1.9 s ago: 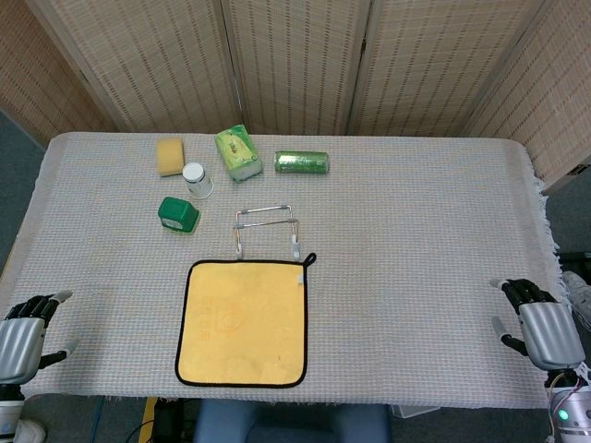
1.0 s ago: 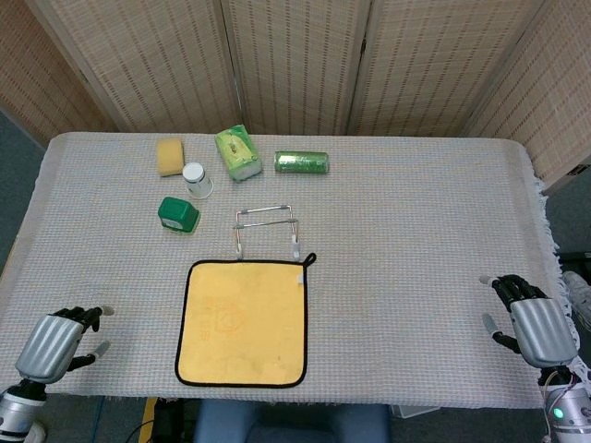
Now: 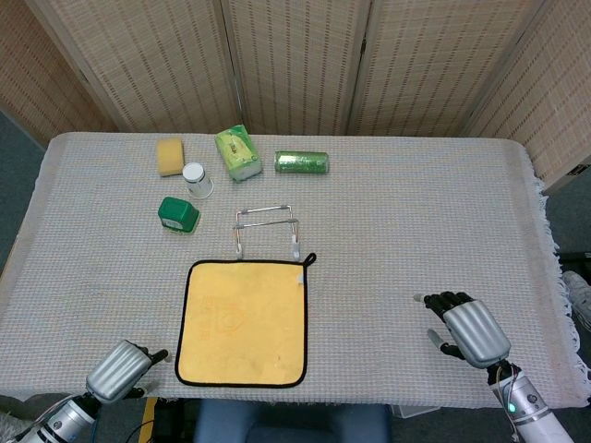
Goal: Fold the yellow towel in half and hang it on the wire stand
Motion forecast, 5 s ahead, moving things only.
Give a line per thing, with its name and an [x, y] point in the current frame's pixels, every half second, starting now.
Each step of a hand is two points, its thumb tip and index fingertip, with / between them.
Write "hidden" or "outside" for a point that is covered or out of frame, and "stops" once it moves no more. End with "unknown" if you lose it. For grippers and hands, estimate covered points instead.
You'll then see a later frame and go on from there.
yellow towel with dark backing: [244, 323] [244, 323] [244, 323] [244, 323] [244, 323] [244, 323] [244, 323] [244, 322] [244, 318] [245, 305] [245, 293]
left hand: [156, 385]/[169, 358] [175, 389]/[188, 365] [182, 386]/[194, 363] [184, 377]/[190, 365] [183, 377]/[189, 366] [183, 377]/[187, 367] [181, 377]/[186, 366] [180, 375]/[184, 365] [184, 365]/[190, 353] [187, 333]/[194, 319] [188, 297]/[189, 283]
right hand: [429, 331]/[416, 298] [408, 340]/[391, 308] [408, 340]/[392, 308] [388, 348]/[370, 321] [347, 370]/[328, 351] [315, 385]/[294, 370] [304, 383]/[283, 370] [296, 379]/[280, 370] [297, 366]/[284, 357] [297, 339]/[287, 329] [288, 315]/[282, 305]

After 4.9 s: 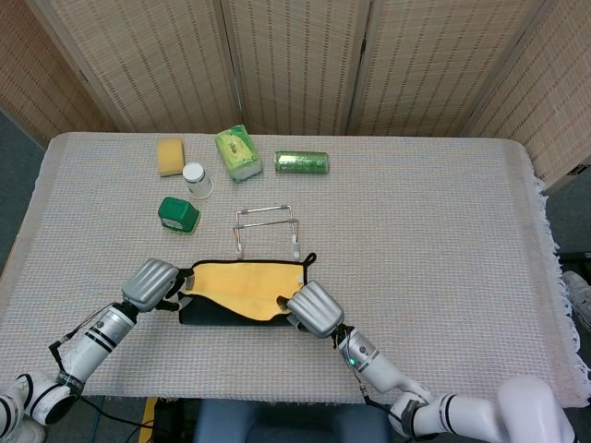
left hand: [188, 299]/[189, 285] [186, 288]/[187, 275] [184, 280]/[187, 266] [178, 276]/[180, 260] [170, 276]/[172, 259] [163, 278]/[165, 260] [155, 277]/[158, 261] [151, 280]/[153, 263] [148, 279]/[150, 262] [144, 278]/[146, 261] [139, 274]/[139, 257]
right hand: [289, 317]/[283, 307] [286, 306]/[279, 295] [285, 296]/[278, 285] [288, 284]/[280, 272] [289, 277]/[277, 259] [289, 275]/[273, 251] [291, 279]/[278, 264] [295, 287]/[287, 281] [291, 289]/[284, 281] [291, 294]/[282, 284] [281, 281]/[271, 269]

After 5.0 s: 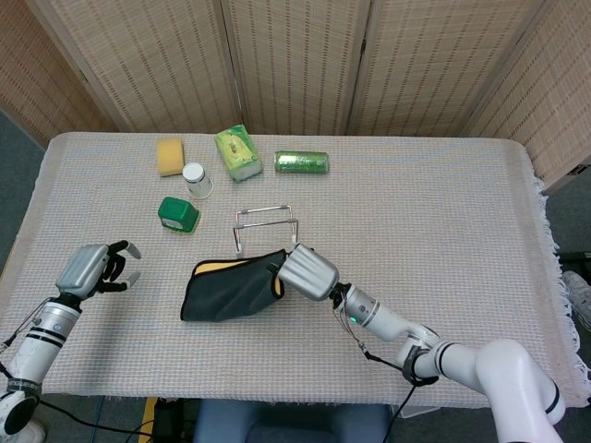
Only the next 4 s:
yellow towel with dark backing: [238, 285] [258, 264] [274, 250] [267, 233] [259, 219] [257, 218] [261, 234] [262, 240] [262, 240]
left hand: [139, 274]/[139, 257] [137, 273]/[138, 256] [135, 274]/[136, 257] [127, 276]/[128, 259] [120, 278]/[120, 261] [114, 282]/[115, 265] [116, 280]/[116, 262] [109, 277]/[109, 260] [95, 283]/[95, 261]
right hand: [281, 281]/[271, 269] [267, 250]/[256, 235] [274, 235]/[265, 220] [258, 210]/[250, 194] [245, 188]/[237, 172] [241, 183]/[236, 167] [258, 184]/[240, 152] [322, 199]/[298, 160] [418, 239]/[399, 199]

